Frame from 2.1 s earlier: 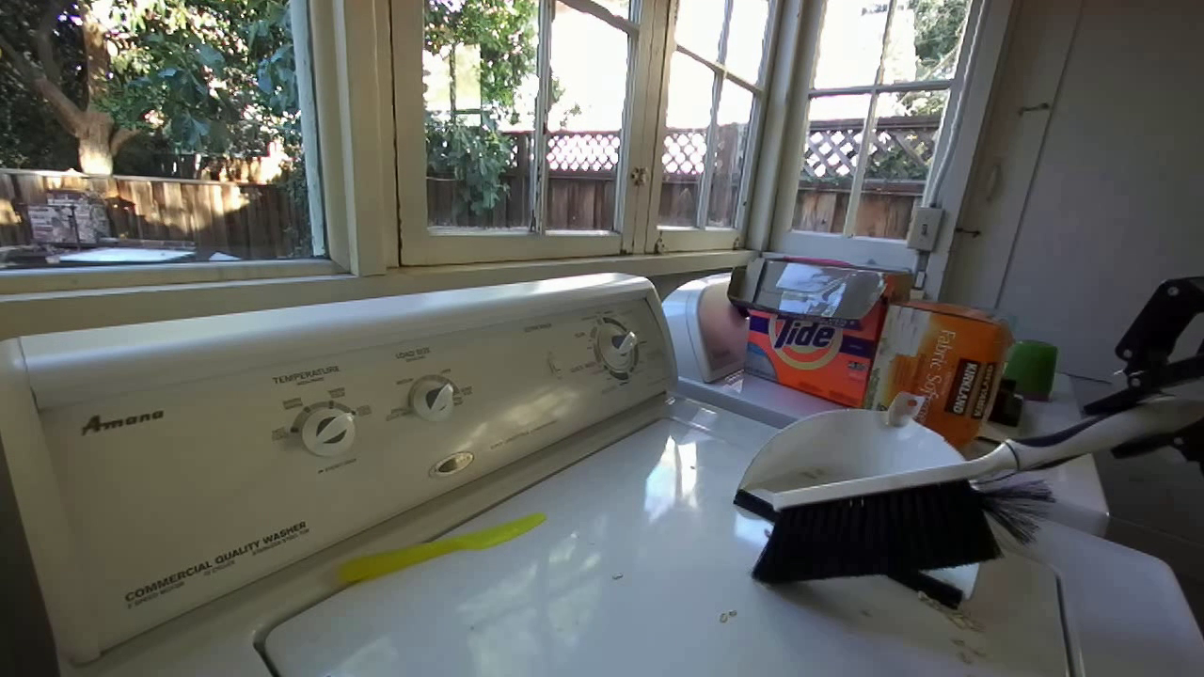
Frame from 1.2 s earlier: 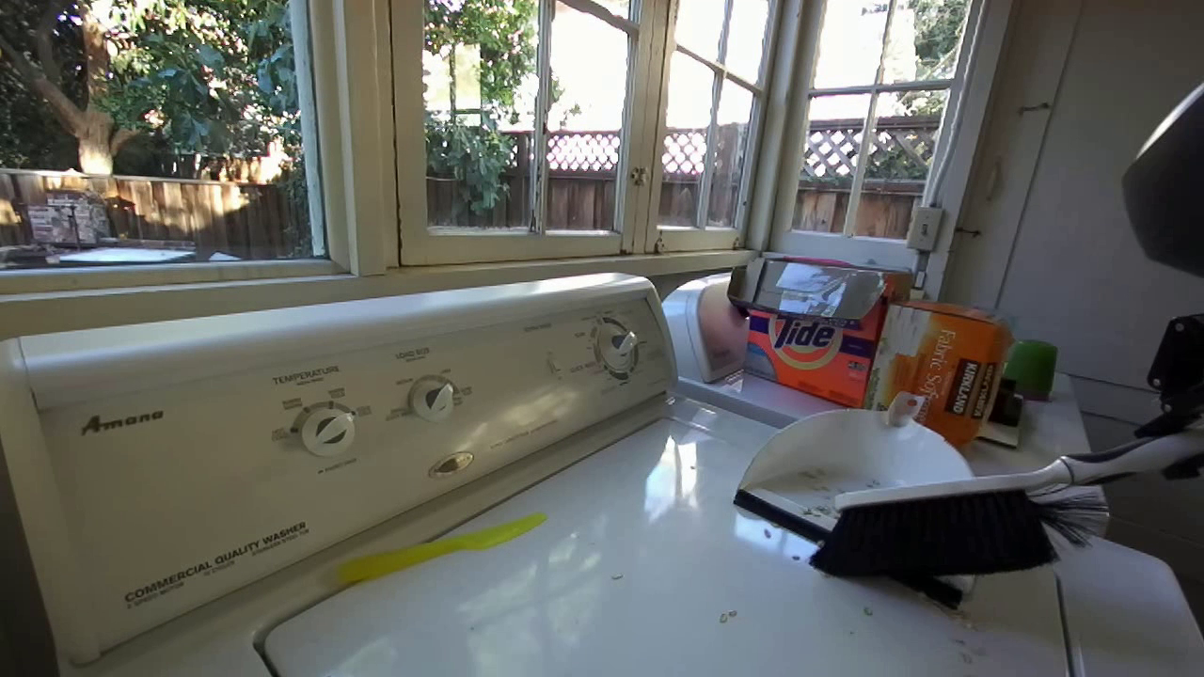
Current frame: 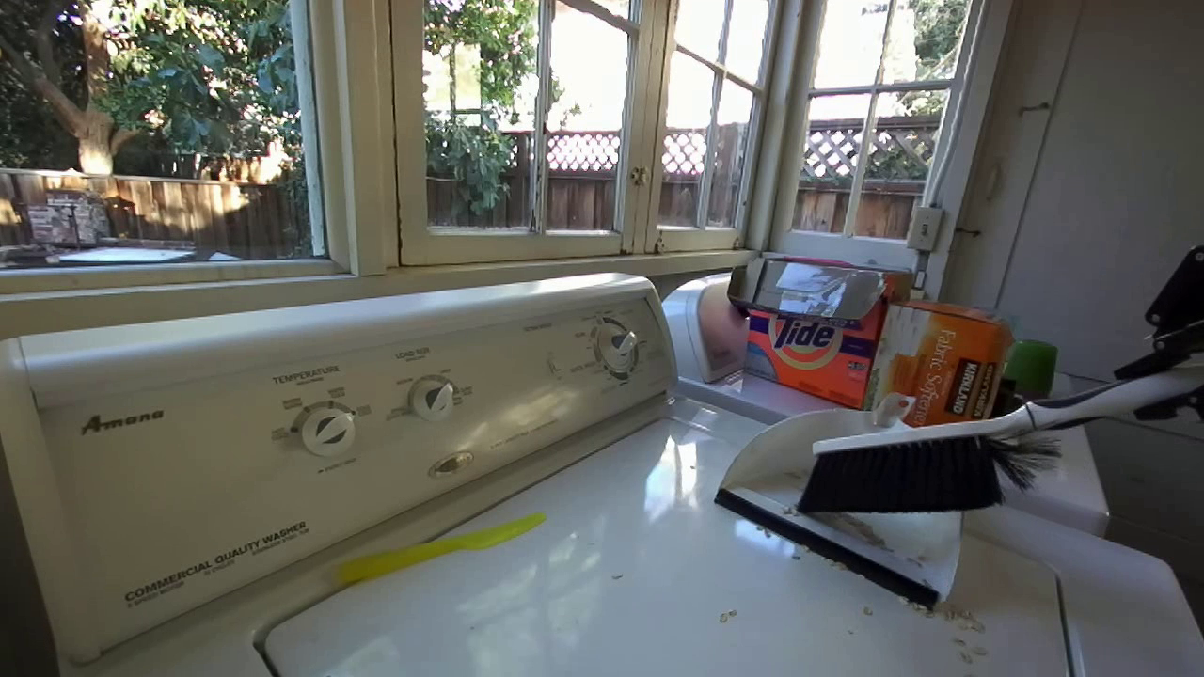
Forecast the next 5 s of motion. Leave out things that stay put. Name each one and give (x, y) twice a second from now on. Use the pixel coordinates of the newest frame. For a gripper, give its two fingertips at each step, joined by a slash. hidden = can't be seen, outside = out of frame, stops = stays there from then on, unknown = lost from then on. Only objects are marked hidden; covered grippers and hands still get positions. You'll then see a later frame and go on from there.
white hand brush with black bristles: (963, 448) (949, 439) (978, 445) (1040, 454) (1115, 524) (1162, 604) (1147, 597) (1097, 556) (1031, 520) (994, 482) (977, 451)
gripper: (1124, 378)/(1143, 412) (1119, 358)/(1140, 393) (1155, 350)/(1179, 387) outside outside outside outside outside (1174, 410)/outside (1137, 370)/(1168, 405) (1114, 326)/(1140, 360)

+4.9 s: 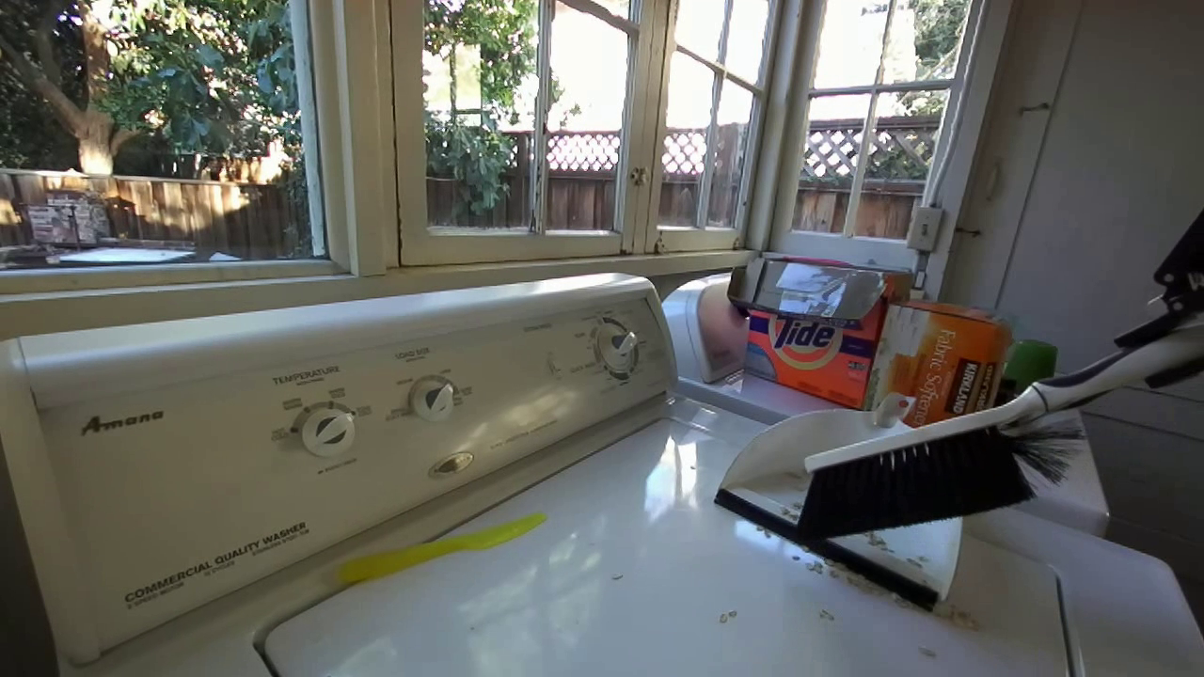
white hand brush with black bristles: (978, 449) (974, 457) (1000, 509) (1016, 477) (988, 418) (952, 386) (916, 418) (903, 481) (929, 506) (974, 472) (968, 412)
gripper: (1123, 343)/(1151, 377) (1119, 341)/(1147, 376) (1134, 399)/(1166, 433) (1159, 370)/(1188, 403) (1126, 323)/(1148, 353) (1097, 275)/(1117, 308) (1066, 316)/(1086, 352) (1048, 392)/(1067, 428) (1076, 422)/(1097, 458) (1108, 396)/(1124, 428) (1120, 365)/(1128, 396)

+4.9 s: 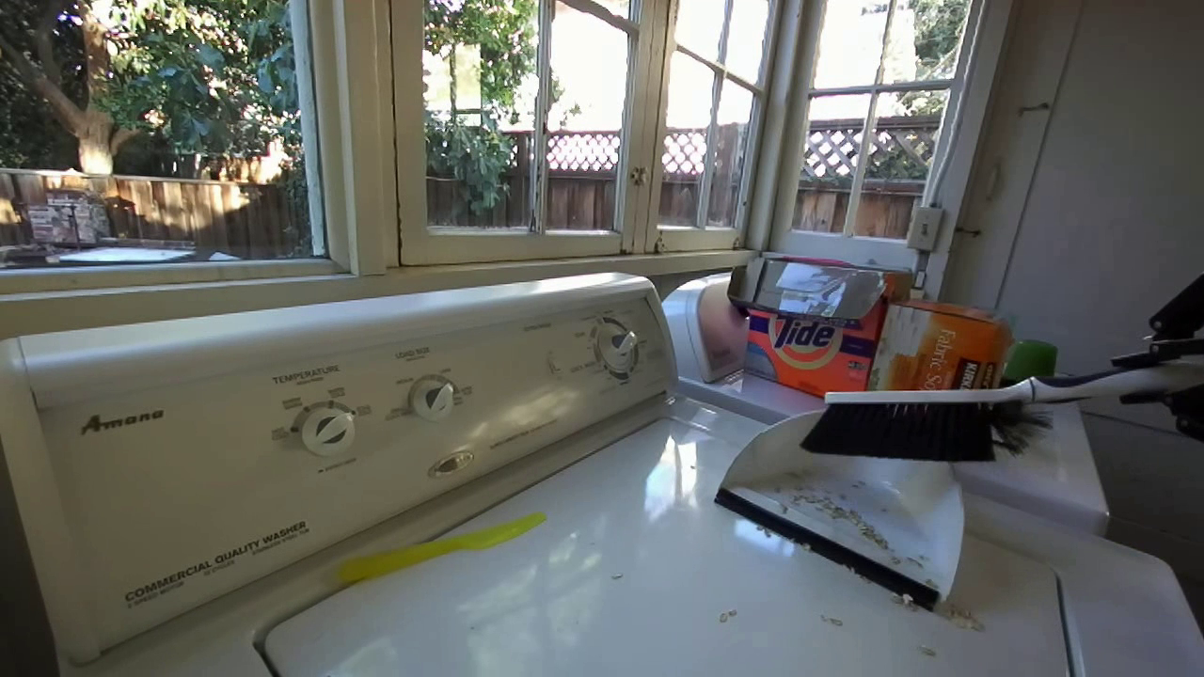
white hand brush with black bristles: (971, 414) (960, 421) (977, 484) (999, 543) (1016, 559) (1010, 504) (1000, 470) (980, 432) (980, 436) (1017, 514) (1076, 574)
gripper: (1119, 367)/(1127, 398) (1128, 362)/(1136, 396) (1151, 405)/(1169, 443) (1155, 449)/(1183, 489) (1166, 455)/(1197, 494) (1173, 413)/(1199, 449) (1163, 398)/(1185, 432) (1144, 367)/(1160, 401) (1169, 349)/(1190, 389) outside outside

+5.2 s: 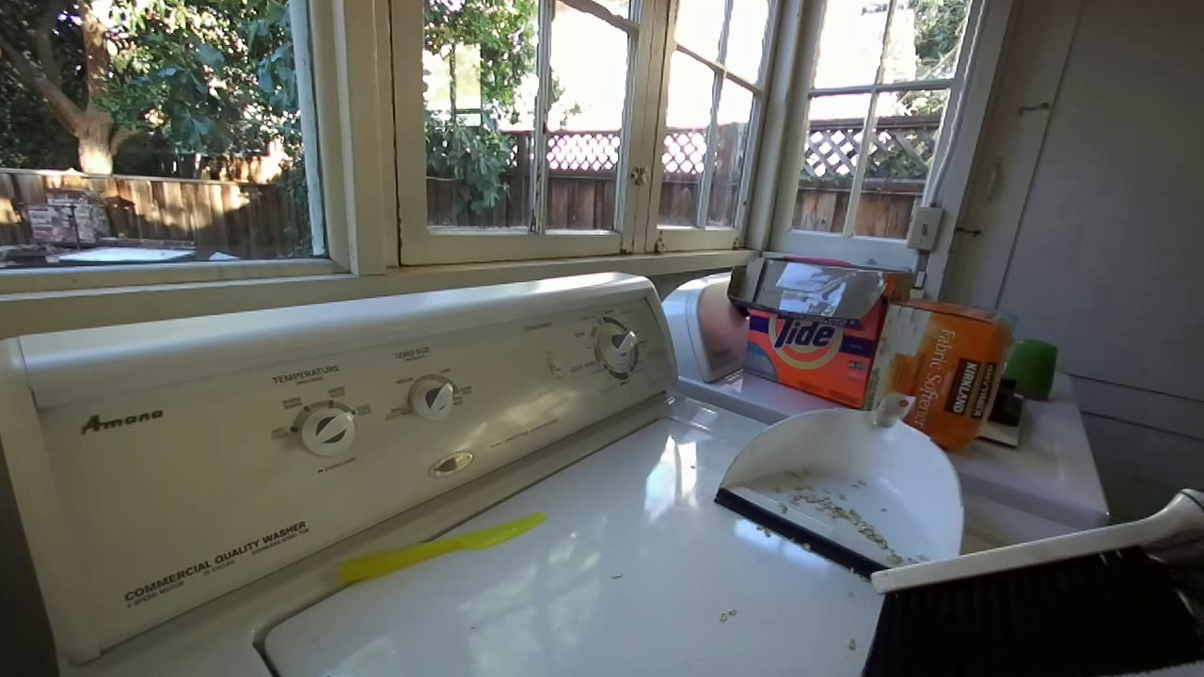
white hand brush with black bristles: (1101, 598) (1125, 619) (1135, 639) (1143, 655) (1145, 637) (1142, 598) (1142, 589) (1155, 617) (1160, 644) (1166, 654) (1156, 646)

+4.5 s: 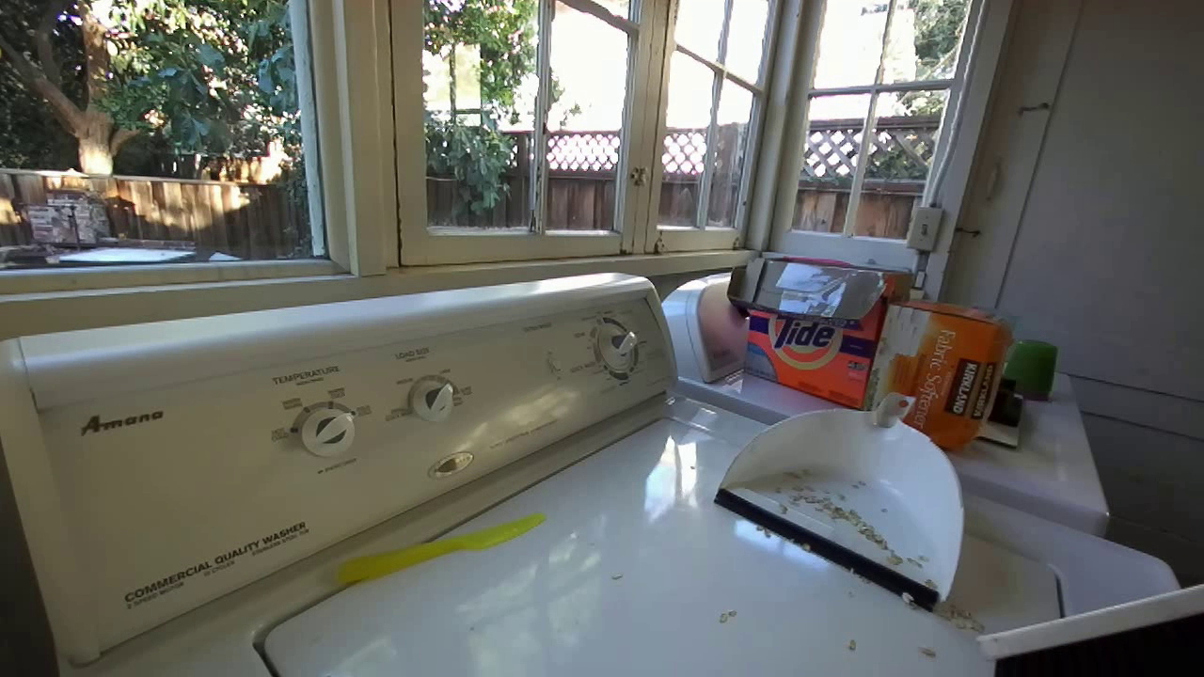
white hand brush with black bristles: (1166, 654) (1155, 645) (1144, 636) (1137, 628) (1151, 629) (1153, 617) (1113, 581) (1054, 548) (1019, 521) (1011, 491) (997, 444)
gripper: outside outside outside outside outside outside outside outside (1160, 410)/(1194, 445) (1165, 392)/(1195, 425) (1162, 352)/(1186, 385)

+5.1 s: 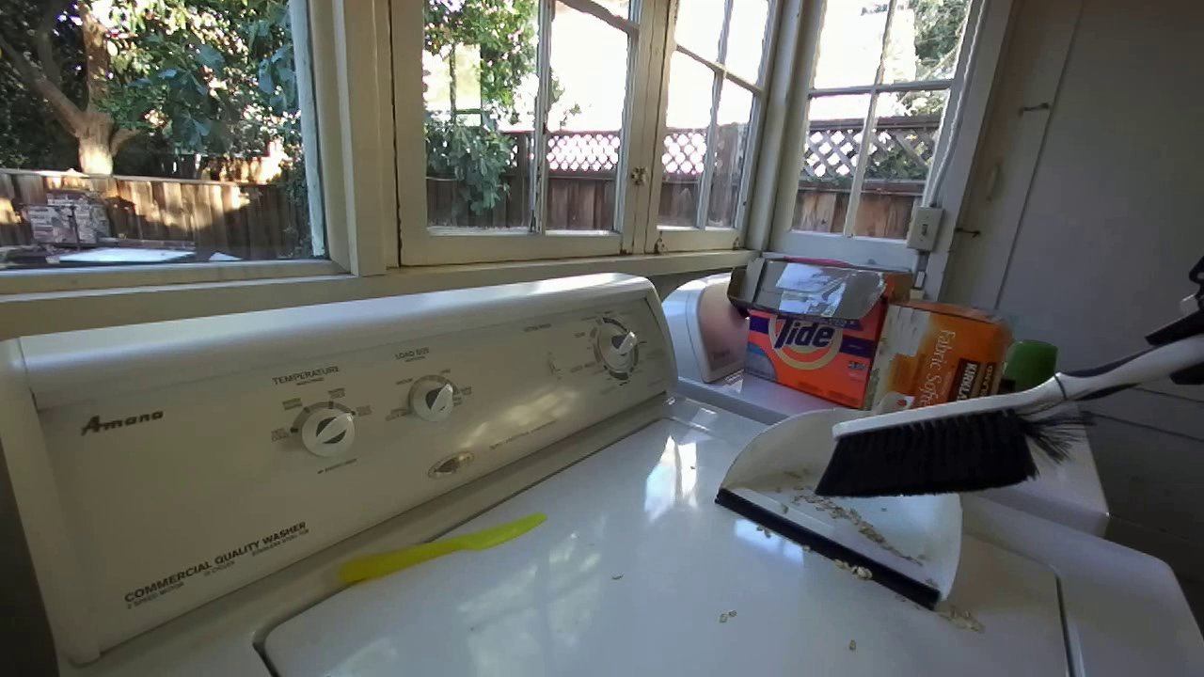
white hand brush with black bristles: (990, 429) (967, 465) (978, 498) (1003, 468) (1006, 468) (1000, 493) (994, 518) (1005, 493) (993, 420) (931, 400) (855, 404)
gripper: (1154, 342)/(1177, 375) (1123, 355)/(1148, 389) (1127, 411)/(1157, 446) (1166, 380)/(1194, 414) (1169, 331)/(1191, 365) (1138, 355)/(1164, 390) (1143, 405)/(1176, 441) (1156, 387)/(1187, 422) (1163, 332)/(1186, 366) (1127, 297)/(1143, 331) (1018, 326)/(1034, 361)

